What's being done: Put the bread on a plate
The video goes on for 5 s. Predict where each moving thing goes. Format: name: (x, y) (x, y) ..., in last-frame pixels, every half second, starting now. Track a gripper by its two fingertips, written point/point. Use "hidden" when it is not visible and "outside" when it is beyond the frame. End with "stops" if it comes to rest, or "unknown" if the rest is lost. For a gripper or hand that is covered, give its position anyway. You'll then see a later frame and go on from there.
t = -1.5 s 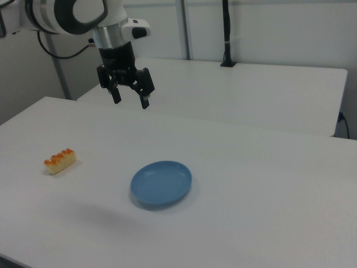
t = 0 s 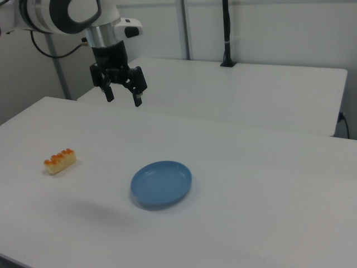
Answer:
bread loaf with orange top: (60, 161) (60, 161) (60, 161) (60, 161) (60, 161) (60, 161) (60, 161) (60, 161) (58, 161) (65, 153) (78, 147)
gripper: (138, 105)/(112, 101) (135, 105)/(110, 101) (132, 110)/(107, 107) (128, 115)/(103, 111) (105, 126)/(84, 119) (73, 141)/(55, 132) (66, 154)/(50, 146) (67, 156)/(52, 151) (62, 163)/(48, 157) (58, 161)/(55, 159) (81, 141)/(79, 141)

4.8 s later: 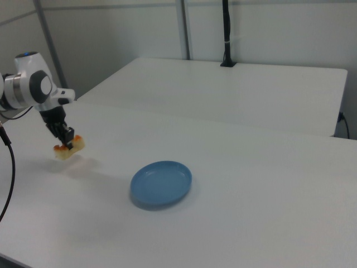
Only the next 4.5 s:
bread loaf with orange top: (69, 147) (95, 146) (120, 145) (145, 144) (155, 165) (158, 176) stops
gripper: (69, 150)/(67, 149) (105, 133)/(103, 132) (128, 131)/(125, 130) (147, 144)/(144, 143) (160, 172)/(157, 171) (163, 177)/(153, 175) (171, 173)/(149, 169) (168, 134)/(146, 131) (154, 103)/(133, 98) (152, 105)/(129, 101)

